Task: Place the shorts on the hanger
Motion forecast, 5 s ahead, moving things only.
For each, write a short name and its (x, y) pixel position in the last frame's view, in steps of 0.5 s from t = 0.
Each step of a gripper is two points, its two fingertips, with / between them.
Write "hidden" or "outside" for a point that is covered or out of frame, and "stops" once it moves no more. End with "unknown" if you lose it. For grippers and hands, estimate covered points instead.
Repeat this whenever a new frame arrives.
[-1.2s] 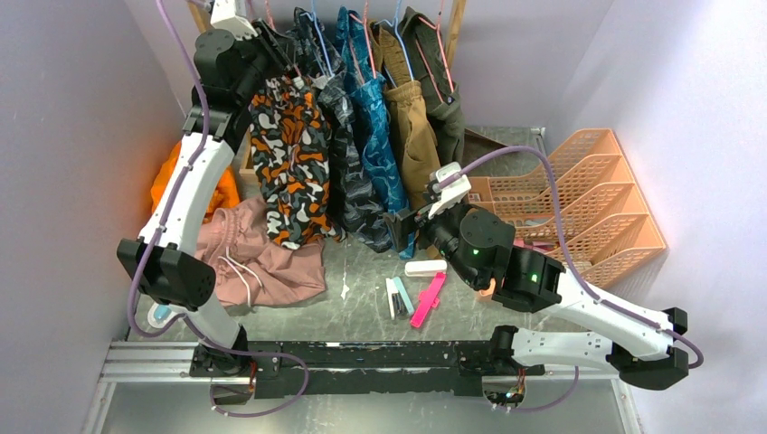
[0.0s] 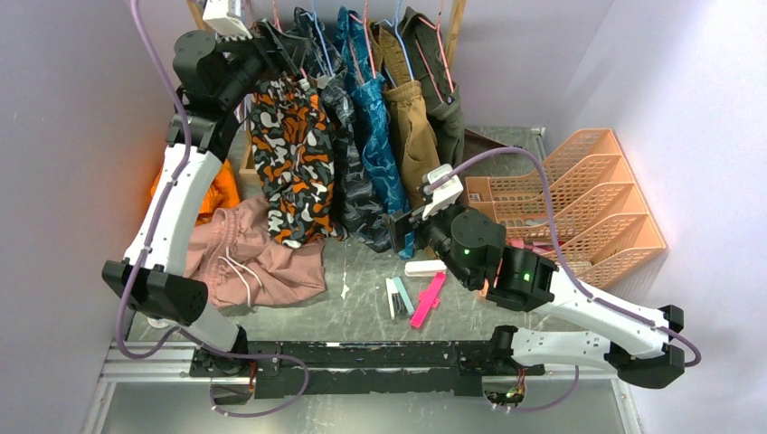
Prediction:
orange camouflage shorts: (292, 156) (296, 154) (295, 153) (292, 153) (290, 147) (290, 142) (293, 139) stops
robot's left gripper: (282, 44)/(308, 43) (275, 60)/(296, 53) (277, 66)/(295, 58) (276, 45)/(294, 36) (296, 51)/(305, 45) (311, 42)/(311, 42) (310, 51)/(312, 47) (289, 60)/(303, 47) (248, 159)/(276, 160) (278, 232)/(296, 222) (286, 205)/(299, 194)

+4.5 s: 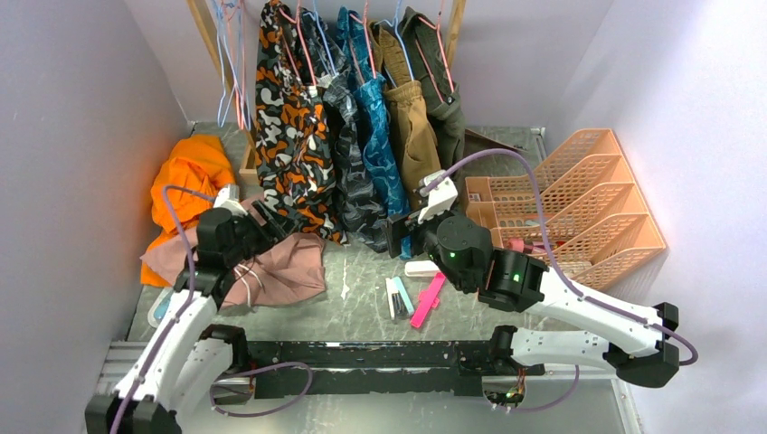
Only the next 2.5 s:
robot's left gripper: (278, 232)/(296, 222) (286, 204)/(298, 194) (299, 188)/(299, 188) (315, 210)/(328, 203) (241, 231)/(269, 212) (228, 244)/(260, 226)
robot's right gripper: (383, 221)/(418, 205) (385, 223)/(421, 208) (392, 223)/(427, 209) (397, 216)/(434, 202) (410, 201)/(454, 197) (427, 184)/(468, 190)

